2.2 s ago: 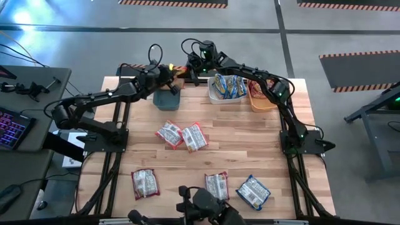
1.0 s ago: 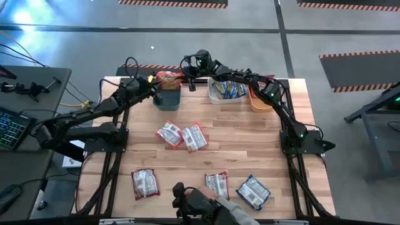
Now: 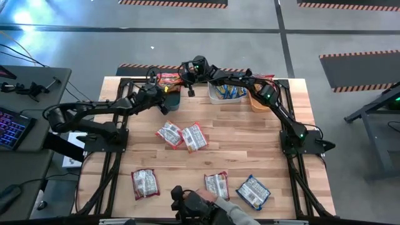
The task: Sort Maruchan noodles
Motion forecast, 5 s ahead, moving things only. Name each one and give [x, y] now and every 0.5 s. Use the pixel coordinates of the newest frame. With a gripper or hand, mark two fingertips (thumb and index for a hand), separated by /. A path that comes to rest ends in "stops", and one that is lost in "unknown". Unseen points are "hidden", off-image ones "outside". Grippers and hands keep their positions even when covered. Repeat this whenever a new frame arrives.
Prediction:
hand on the right: [193, 198]/[196, 191] [192, 199]/[195, 192] [191, 200]/[194, 193] [192, 199]/[196, 192] [199, 196]/[202, 188] [206, 195]/[209, 187] [207, 197]/[211, 189] [211, 201]/[214, 194] [214, 204]/[217, 198] outside outside
robot's left gripper: [168, 94]/[168, 94] [167, 97]/[167, 97] [169, 97]/[169, 97] [168, 93]/[168, 93] [168, 92]/[168, 92] [168, 91]/[168, 91] [168, 90]/[169, 91] [168, 88]/[168, 88] [174, 92]/[174, 92] [180, 124]/[180, 128] [183, 129]/[182, 137]
robot's right gripper: [174, 84]/[174, 83] [173, 86]/[173, 84] [172, 86]/[172, 85] [173, 88]/[171, 81] [176, 77]/[175, 69] [182, 60]/[182, 60] [182, 62]/[182, 62] [184, 68]/[184, 68] [190, 67]/[190, 67] [210, 75]/[210, 75] [213, 78]/[213, 78]

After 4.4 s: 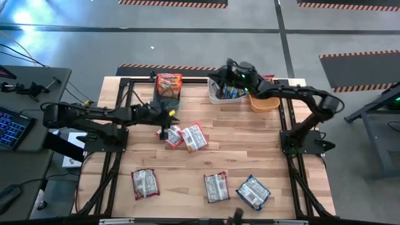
orange Maruchan noodle packet: [194, 137] [194, 136] [195, 136] [196, 135] [199, 133] [199, 134] [201, 134] [202, 133] [202, 130] [205, 119] [203, 105]
robot's left gripper: [179, 121]/[179, 123] [182, 128]/[181, 136] [184, 130]/[183, 138] [184, 129]/[184, 132] [190, 126]/[190, 126] [192, 125]/[192, 125] [188, 128]/[187, 136] [193, 128]/[191, 135] [193, 131]/[193, 131] [197, 112]/[197, 112] [197, 92]/[197, 92]
robot's right gripper: [207, 74]/[207, 74] [213, 78]/[213, 78] [213, 79]/[213, 79] [213, 79]/[213, 79] [212, 88]/[213, 87] [208, 121]/[209, 111] [209, 122]/[210, 111] [209, 120]/[210, 110] [210, 120]/[211, 110] [209, 118]/[211, 107] [211, 107]/[215, 97]

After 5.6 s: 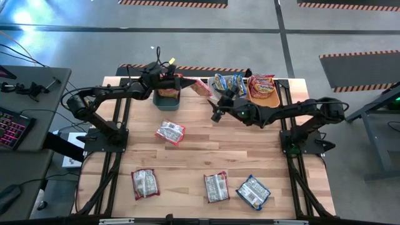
orange Maruchan noodle packet: [201, 88] [205, 88] [208, 88] [209, 88] [210, 86] [212, 77] [222, 70] [224, 70] [224, 71] [221, 72] [217, 71]
robot's left gripper: [196, 82]/[196, 82] [198, 82]/[198, 82] [205, 86]/[205, 86] [206, 88]/[206, 88] [205, 86]/[205, 87] [191, 85]/[191, 90] [182, 80]/[182, 87] [201, 69]/[200, 80] [211, 68]/[208, 80] [217, 70]/[214, 81] [216, 72]/[214, 78]
robot's right gripper: [208, 100]/[214, 90] [206, 93]/[212, 84] [205, 91]/[210, 81] [206, 90]/[208, 85] [206, 88]/[207, 85] [212, 79]/[214, 76] [224, 73]/[225, 69] [227, 74]/[227, 70] [227, 75]/[227, 70] [223, 75]/[224, 71] [220, 76]/[221, 70]

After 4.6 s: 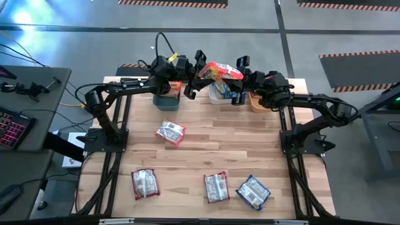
orange Maruchan noodle packet: [221, 72] [216, 71] [198, 71] [183, 82] [171, 91] [171, 92] [171, 94] [170, 94] stops
robot's left gripper: [218, 70]/[215, 81] [214, 71]/[212, 77] [197, 69]/[196, 74] [167, 76]/[168, 81] [169, 90]/[169, 95] [167, 89]/[167, 93] [168, 92]/[168, 97] [168, 90]/[169, 96] [167, 88]/[168, 95] stops
robot's right gripper: [223, 76]/[223, 71] [219, 76]/[221, 68] [214, 75]/[218, 66] [216, 77]/[217, 74] [215, 80]/[216, 80] stops

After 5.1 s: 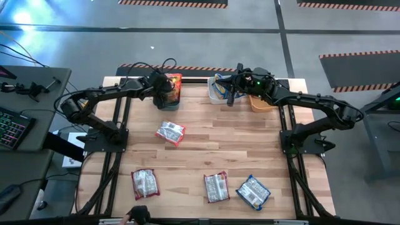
robot's left gripper: [164, 86]/[167, 96] [163, 82]/[166, 91] [167, 87]/[169, 93] [163, 87]/[167, 92] [165, 85]/[170, 93] [166, 86]/[170, 93] [184, 97]/[185, 100] [191, 110]/[191, 110] [192, 114]/[192, 115] [193, 122]/[193, 122] [192, 132]/[192, 132]
robot's right gripper: [216, 81]/[216, 81] [215, 81]/[215, 81] [215, 81]/[215, 81] [215, 81]/[215, 81] [215, 82]/[215, 82] [215, 82]/[215, 82] [224, 104]/[224, 104] [239, 143]/[239, 143] [254, 171]/[254, 171] [257, 203]/[258, 200] [258, 213]/[262, 204]

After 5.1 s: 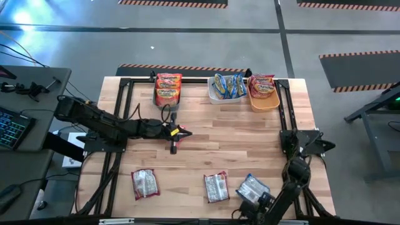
blue Maruchan noodle packet: [253, 190] [247, 183] [237, 177] [219, 168] [206, 151] hidden hidden hidden [208, 140] [203, 122] [196, 98]
robot's left gripper: [192, 134]/[192, 134] [192, 134]/[192, 135] [193, 135]/[193, 136] [192, 144]/[191, 149] [198, 140]/[198, 152] [202, 135]/[204, 147] [203, 144]/[204, 153] [204, 149]/[204, 152] [200, 143]/[201, 146] [195, 120]/[195, 123] [187, 95]/[187, 97]
robot's right gripper: [257, 210]/[263, 201] [253, 200]/[256, 195] [243, 189]/[243, 189] [228, 164]/[228, 164] [216, 144]/[216, 144] [208, 141]/[208, 141] [205, 149]/[205, 149] [204, 147]/[204, 145] [226, 143]/[228, 138] [219, 136]/[220, 132] [213, 104]/[216, 94]

